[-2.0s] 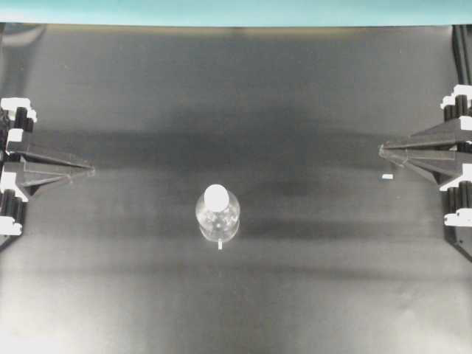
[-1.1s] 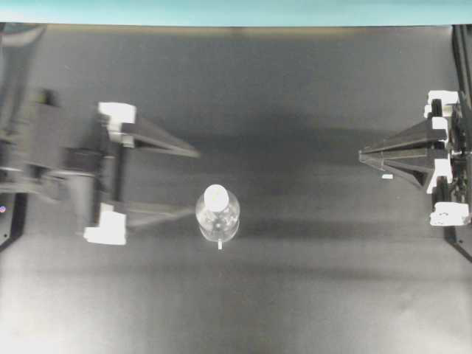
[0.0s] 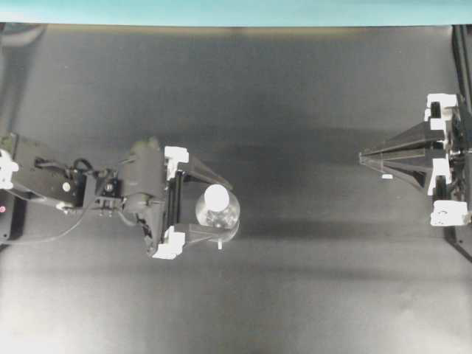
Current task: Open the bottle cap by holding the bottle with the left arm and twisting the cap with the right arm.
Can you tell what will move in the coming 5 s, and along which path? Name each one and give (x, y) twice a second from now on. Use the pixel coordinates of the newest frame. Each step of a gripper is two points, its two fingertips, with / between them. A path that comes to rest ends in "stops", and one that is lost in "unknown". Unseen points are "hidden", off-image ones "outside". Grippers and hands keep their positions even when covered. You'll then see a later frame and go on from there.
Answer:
left gripper: (233, 188)/(232, 232) (234, 192)/(232, 236) (224, 197)/(226, 240) stops
right gripper: (359, 155)/(359, 160) (359, 153)/(359, 158) (354, 157)/(355, 162) (331, 166)/(326, 173) (291, 165)/(258, 188) (256, 173)/(212, 201) (239, 181)/(201, 206) (230, 187)/(203, 205) (223, 188)/(206, 206) (216, 186)/(211, 208) (209, 187)/(217, 208)

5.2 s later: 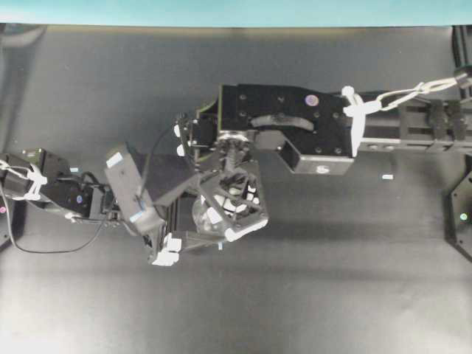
right gripper: (207, 187)/(219, 207) (206, 187)/(221, 209) (199, 177)/(226, 215) (227, 166)/(217, 216) (233, 172)/(198, 209) (229, 181)/(199, 210) (223, 190)/(205, 208) (219, 189)/(208, 208) (210, 187)/(214, 209) (205, 188)/(219, 209) (202, 188)/(223, 210)

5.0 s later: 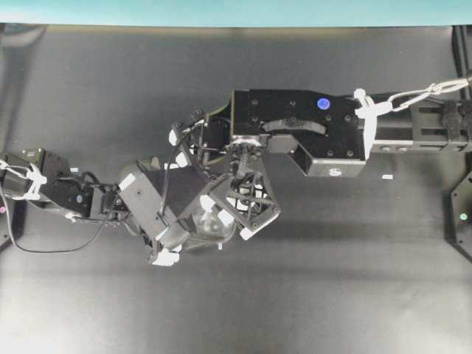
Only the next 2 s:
right gripper: (202, 188)/(223, 210) (201, 187)/(223, 211) (198, 182)/(227, 213) (206, 167)/(230, 211) (247, 157)/(250, 204)

